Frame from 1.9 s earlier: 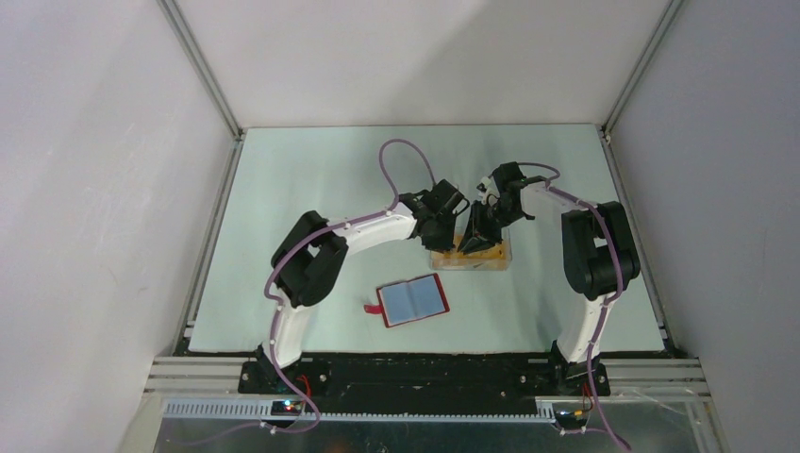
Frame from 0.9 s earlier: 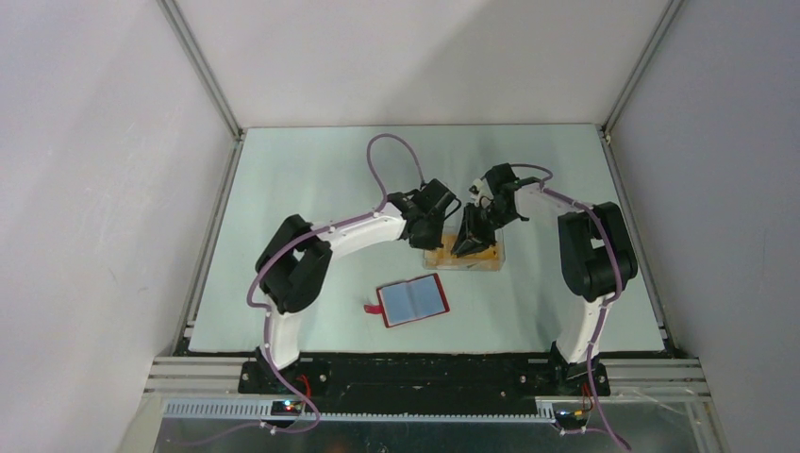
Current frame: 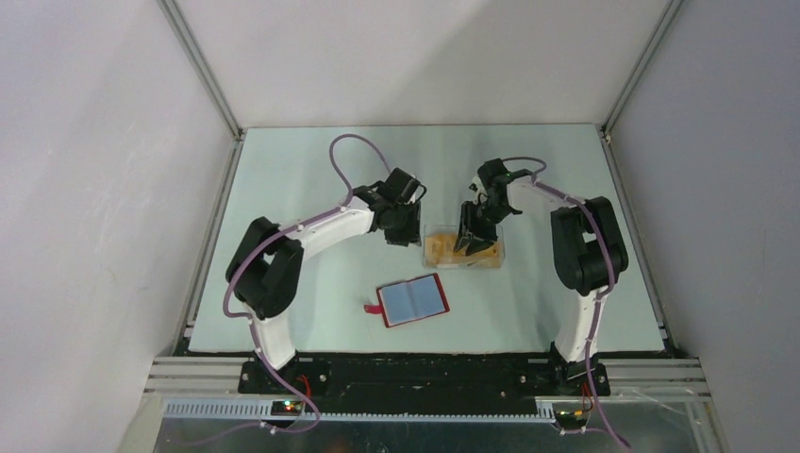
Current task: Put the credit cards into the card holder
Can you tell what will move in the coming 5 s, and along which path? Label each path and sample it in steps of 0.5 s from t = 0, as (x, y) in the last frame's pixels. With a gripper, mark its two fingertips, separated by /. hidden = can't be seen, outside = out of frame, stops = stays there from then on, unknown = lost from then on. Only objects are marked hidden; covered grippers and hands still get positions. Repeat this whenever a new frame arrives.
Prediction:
orange credit card: (450, 248) (450, 246) (450, 245) (450, 245) (448, 244) (444, 241) (441, 240) (440, 248) (435, 281) (433, 292) (425, 298)
robot's left gripper: (409, 244)/(420, 243) (417, 250)/(427, 249) (419, 252)/(428, 252) (419, 252)/(428, 252) (420, 252)/(427, 252) (422, 252)/(426, 252) (388, 214)/(408, 210) (359, 307)/(377, 300) (382, 303)/(393, 299) (379, 293)/(387, 291) (376, 293)/(386, 292)
robot's right gripper: (455, 251)/(465, 254) (455, 253)/(459, 254) (458, 253)/(458, 253) (449, 244)/(449, 244) (436, 245)/(445, 248) (429, 244)/(429, 245) (438, 231)/(438, 231) (445, 247)/(445, 247) (436, 283)/(436, 283) (437, 292)/(437, 292) (427, 294)/(427, 294)

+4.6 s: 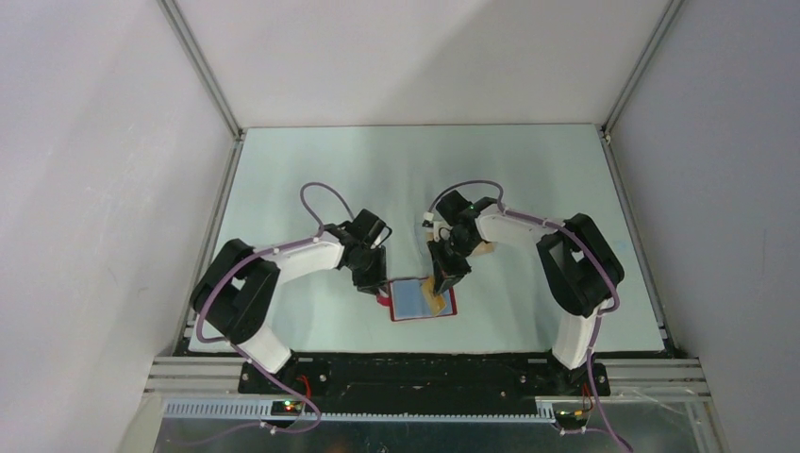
red card holder: (421, 298) (419, 300) (419, 300) (417, 301) (414, 301) (406, 297) (397, 293) (391, 290) stops
orange credit card: (432, 295) (421, 299) (423, 295) (422, 296) (414, 299) (406, 293) (397, 287) (390, 283) stops
robot's left gripper: (379, 293)/(387, 292) (371, 296)/(382, 294) (370, 296)/(381, 295) (371, 296)/(383, 295) (373, 297)/(382, 296) (372, 297)/(382, 296) (359, 297)/(366, 297) (357, 296)/(357, 296) (355, 294)/(355, 294) stops
robot's right gripper: (436, 294)/(436, 294) (420, 294)/(420, 294) (427, 292)/(427, 292) (427, 294)/(427, 294) (417, 297)/(417, 297) (408, 290)/(408, 290) (397, 284)/(397, 284) (392, 280)/(392, 280) (388, 284)/(394, 283) (379, 288)/(397, 283) (374, 293)/(395, 291)

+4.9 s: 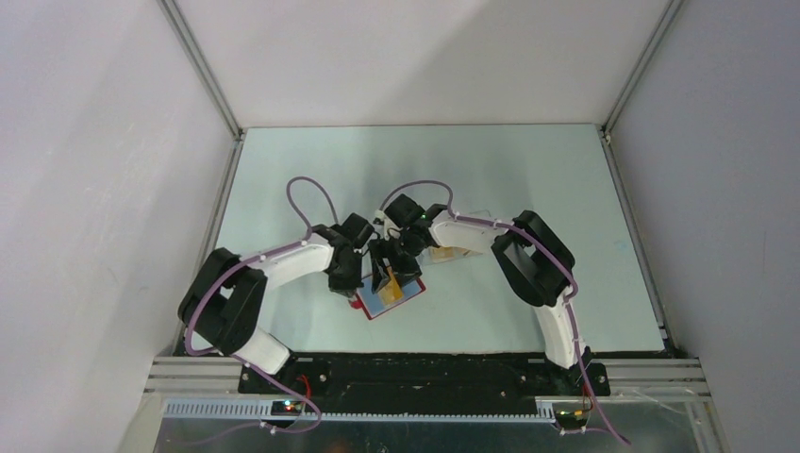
robot's left gripper: (350, 294)/(350, 294) (351, 294)/(351, 294) (357, 289)/(357, 289) (363, 288)/(363, 288) (355, 287)/(359, 286) (349, 278)/(360, 275) (352, 285)/(363, 283) (358, 291)/(365, 289) (361, 290)/(366, 289) (362, 290)/(367, 288) (356, 270)/(364, 268)
robot's right gripper: (374, 292)/(394, 289) (378, 291)/(403, 286) (373, 295)/(395, 290) (367, 294)/(389, 295) (366, 295)/(394, 292) (373, 295)/(402, 288) (371, 299)/(398, 293) (405, 283)/(432, 277) (412, 286)/(419, 285) (398, 287)/(399, 287) (372, 291)/(388, 291)

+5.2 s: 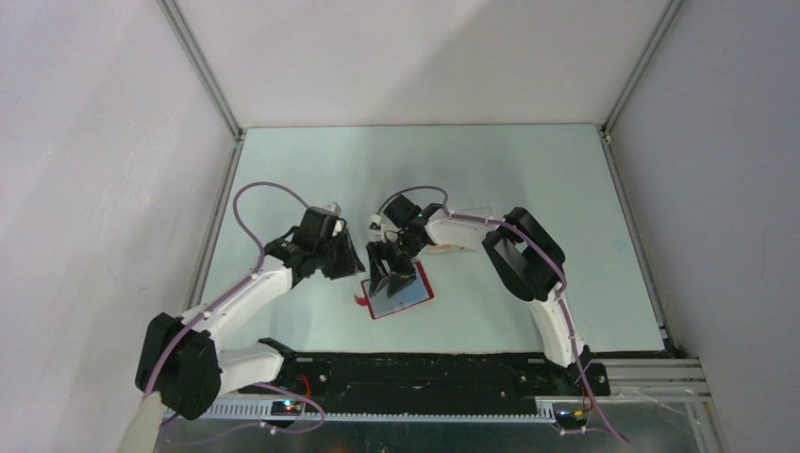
robot's left gripper: (356, 270)/(363, 268) (361, 256)/(369, 253) (401, 205)/(411, 202) (414, 218)/(428, 215) (349, 221)/(369, 214) (340, 244)/(360, 237) (340, 249)/(360, 243) (341, 250)/(361, 244) (341, 254)/(360, 248) stops
robot's right gripper: (371, 296)/(388, 296) (396, 244)/(417, 245) (447, 220)/(462, 224) (437, 224)/(458, 226) (428, 230)/(453, 227) (430, 237)/(454, 233) (432, 240)/(451, 236) (431, 240)/(451, 236) (429, 233)/(451, 229) stops

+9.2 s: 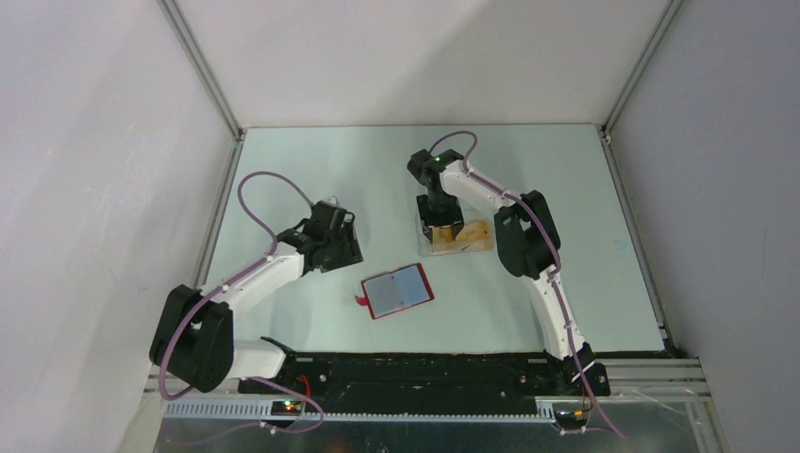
robot's left gripper: (341, 263)/(360, 258) (341, 263)/(360, 258) (341, 263)/(361, 258) (341, 263)/(361, 258) (341, 263)/(361, 258) (341, 264)/(361, 258) (341, 264)/(361, 258) (342, 264)/(362, 259) (345, 265)/(365, 260) (379, 241)/(399, 238) (433, 218)/(453, 215)
robot's right gripper: (435, 241)/(453, 238) (436, 240)/(455, 236) (435, 238)/(456, 234) (434, 238)/(455, 234) (435, 238)/(457, 234) (435, 241)/(454, 237) (436, 240)/(454, 237) (438, 237)/(454, 234) (446, 234)/(463, 232) (456, 235)/(472, 234) (474, 234)/(483, 234)

